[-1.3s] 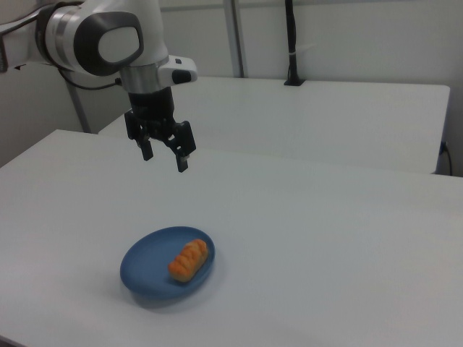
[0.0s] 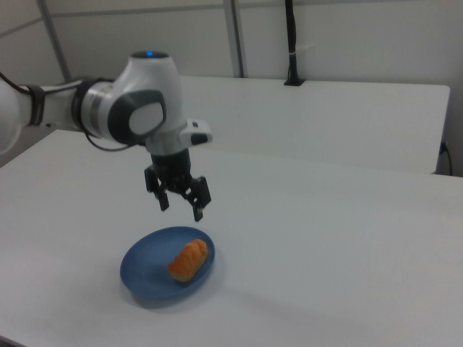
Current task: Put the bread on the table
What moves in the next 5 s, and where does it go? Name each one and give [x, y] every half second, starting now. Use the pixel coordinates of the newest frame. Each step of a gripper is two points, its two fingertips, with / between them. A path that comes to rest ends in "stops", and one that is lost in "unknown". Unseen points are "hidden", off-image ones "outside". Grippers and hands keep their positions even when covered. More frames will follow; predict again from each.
small bread loaf: [188, 260] [187, 257] [185, 255] [183, 241] [181, 187] [235, 190] [288, 193] [316, 208] [341, 224] [367, 240] [365, 240]
gripper: [199, 218]/[168, 209] [199, 253]/[169, 245] [195, 265]/[178, 262] [184, 247]/[179, 246] [181, 190]/[177, 189] [235, 178]/[230, 178] [288, 197]/[284, 196] [338, 215]/[333, 214] [358, 234]/[354, 234] [376, 238]/[344, 236] [374, 241]/[339, 240]

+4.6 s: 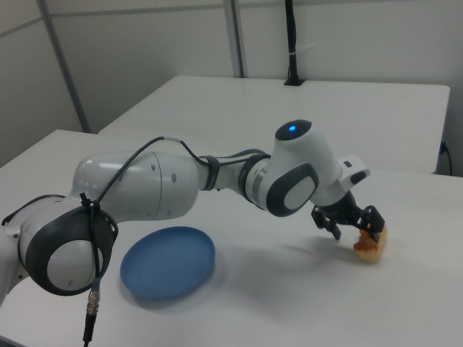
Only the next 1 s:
gripper: [376, 239]/[342, 238] [373, 241]/[339, 240] [377, 208]/[341, 208]

